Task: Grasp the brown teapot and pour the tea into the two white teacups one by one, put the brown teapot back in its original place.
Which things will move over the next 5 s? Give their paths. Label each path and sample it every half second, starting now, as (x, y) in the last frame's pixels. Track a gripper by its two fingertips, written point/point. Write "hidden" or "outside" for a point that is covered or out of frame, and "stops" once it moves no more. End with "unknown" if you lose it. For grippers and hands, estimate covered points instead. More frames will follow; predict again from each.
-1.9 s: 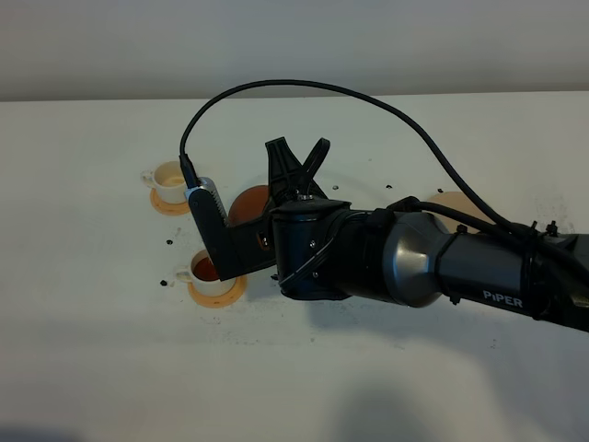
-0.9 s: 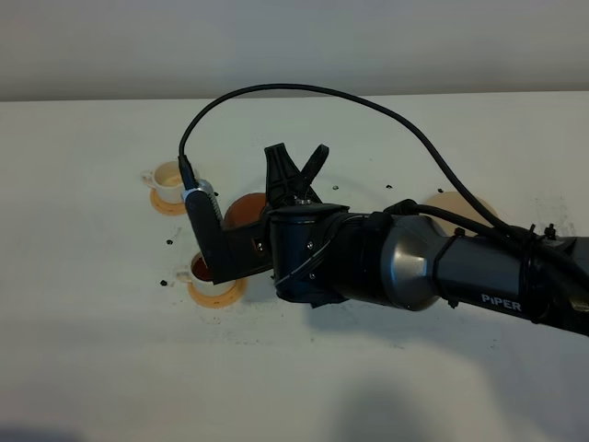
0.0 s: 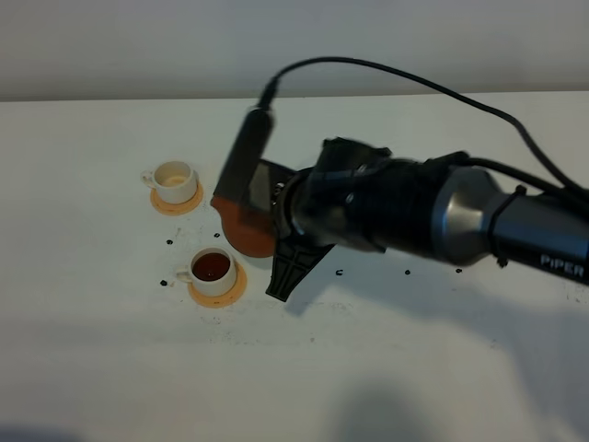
brown teapot: (250, 227) (277, 234) (283, 255) (272, 210) (262, 165) (245, 161) (231, 161) (221, 161) (211, 148) (217, 153) (219, 148)
black robot gripper: (282, 242)/(289, 234) (307, 257)/(316, 250) (312, 280)/(320, 273) (303, 232)/(310, 224) (293, 184)/(301, 176) (276, 178)/(283, 170) (263, 175)/(270, 166) (253, 172)/(260, 163) (243, 156)/(250, 148) (249, 158)/(255, 150) (250, 151)/(256, 142)

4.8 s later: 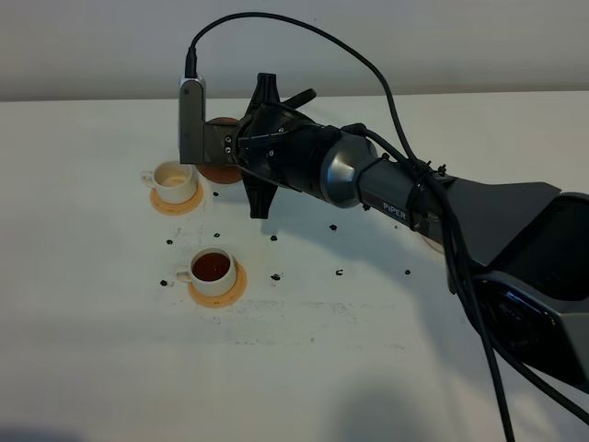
brown teapot: (220, 150) (218, 145) (216, 141) (214, 138) (213, 132) (207, 128) (204, 125) (206, 122) (208, 121) (211, 128) (210, 130)
black robot gripper: (251, 154)/(257, 145) (249, 147)/(254, 138) (247, 141)/(251, 132) (243, 136)/(248, 127) (241, 130)/(246, 121) (235, 125)/(239, 116) (233, 121)/(237, 112) (234, 118)/(238, 109) (236, 117)/(239, 108) (238, 124)/(241, 115) (237, 125)/(241, 115)

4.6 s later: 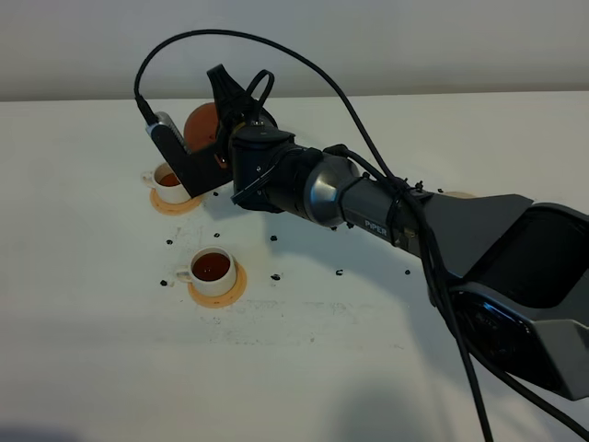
brown teapot: (212, 131) (210, 130) (206, 127) (204, 125) (202, 124) (202, 123) (200, 125) (206, 134) (220, 135) (233, 138) (239, 161)
black robot gripper: (238, 126)/(242, 117) (236, 124)/(240, 115) (232, 120)/(234, 111) (229, 118)/(231, 108) (227, 116)/(229, 107) (226, 116)/(229, 107) (227, 119)/(230, 109) (236, 133)/(240, 124) (252, 148)/(258, 140) (263, 161)/(270, 153) (268, 186)/(275, 179)

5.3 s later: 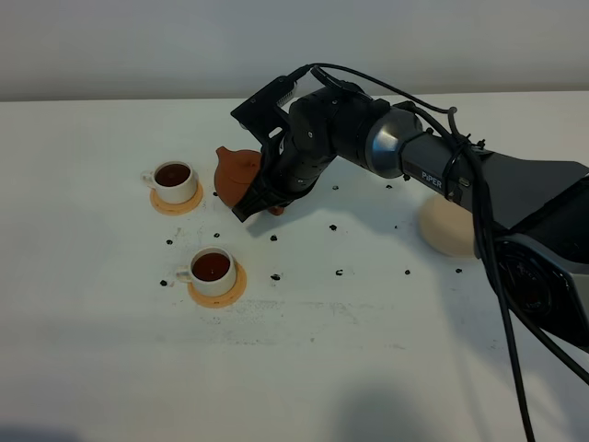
brown teapot: (243, 179) (280, 159) (317, 139) (402, 157) (448, 182) (457, 200) (463, 210) stops
black robot gripper: (270, 204)/(278, 197) (306, 185)/(314, 178) (342, 165)/(351, 158) (422, 188)/(432, 183) (464, 216)/(475, 212) (472, 232)/(482, 228) (478, 241)/(488, 237) (473, 243)/(487, 239) (476, 224)/(503, 224) outside outside

